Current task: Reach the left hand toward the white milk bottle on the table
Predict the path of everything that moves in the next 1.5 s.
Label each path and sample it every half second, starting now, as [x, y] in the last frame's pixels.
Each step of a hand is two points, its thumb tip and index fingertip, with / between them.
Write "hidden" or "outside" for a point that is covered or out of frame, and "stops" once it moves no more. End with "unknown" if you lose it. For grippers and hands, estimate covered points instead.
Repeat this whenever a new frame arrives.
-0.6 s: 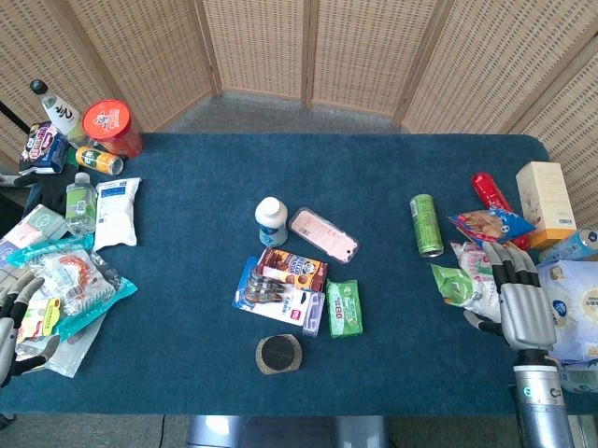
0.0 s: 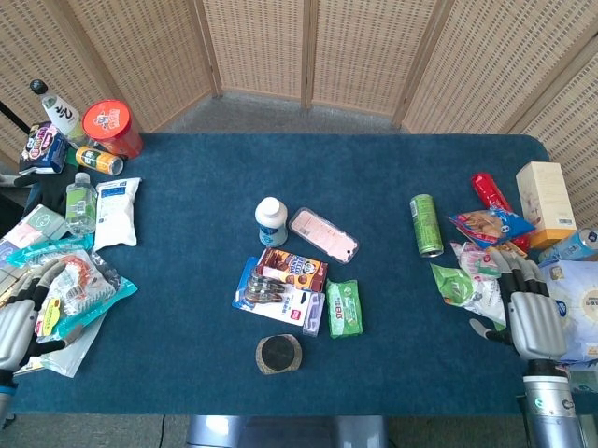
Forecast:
left robot hand: [80, 328]/[64, 264] [161, 272]/[147, 209] [230, 258]/[217, 199] [272, 248]/[259, 192]
right robot hand: [472, 321]/[492, 250] [466, 335]/[488, 264] [480, 343]/[506, 270] [493, 349]/[524, 276]

